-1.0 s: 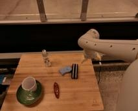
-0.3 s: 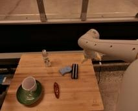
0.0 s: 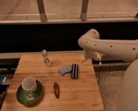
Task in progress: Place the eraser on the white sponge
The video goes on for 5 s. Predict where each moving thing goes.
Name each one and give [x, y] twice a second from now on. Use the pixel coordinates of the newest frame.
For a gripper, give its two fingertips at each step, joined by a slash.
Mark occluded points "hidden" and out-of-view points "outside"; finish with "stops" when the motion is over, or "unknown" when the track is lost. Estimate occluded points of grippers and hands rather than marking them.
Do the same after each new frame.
robot's right gripper: [83, 63]/[98, 60] [83, 63]/[98, 60] [83, 63]/[98, 60] [76, 71]/[91, 67] [70, 72]/[84, 69] [70, 72]/[83, 69] [70, 73]/[83, 70] [72, 75]/[80, 73] [76, 74]/[77, 73] [79, 69]/[80, 69] [75, 70]/[76, 70]

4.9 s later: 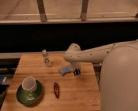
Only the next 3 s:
black striped eraser: [75, 68] [71, 70] [67, 71] [66, 70] [67, 70] [68, 70] [68, 71]
robot's right gripper: [76, 70]/[77, 70] [71, 72]/[72, 72] [68, 73]/[69, 72] [67, 72]/[68, 72] [66, 73]/[71, 70] [64, 74]/[74, 69] [64, 74]/[74, 69]

